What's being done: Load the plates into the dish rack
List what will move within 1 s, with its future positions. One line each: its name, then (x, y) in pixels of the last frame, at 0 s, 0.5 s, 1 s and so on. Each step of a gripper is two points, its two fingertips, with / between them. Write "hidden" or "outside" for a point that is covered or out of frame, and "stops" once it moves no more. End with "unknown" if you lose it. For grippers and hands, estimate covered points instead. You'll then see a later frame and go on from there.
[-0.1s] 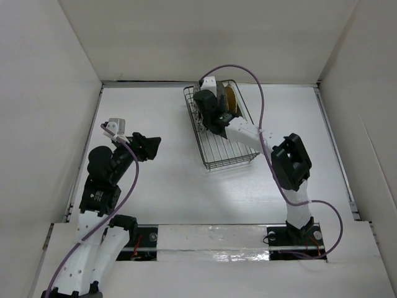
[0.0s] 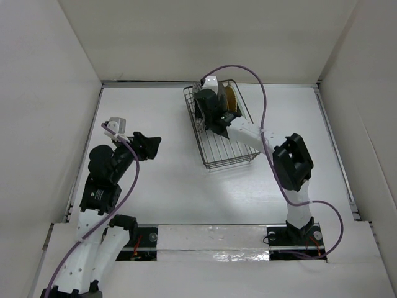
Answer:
robot's left gripper: (146, 136)/(160, 137) (144, 138)/(161, 138) (135, 134)/(154, 135)
robot's right gripper: (200, 107)/(208, 106) (200, 95)/(220, 94) (242, 126)/(259, 128)

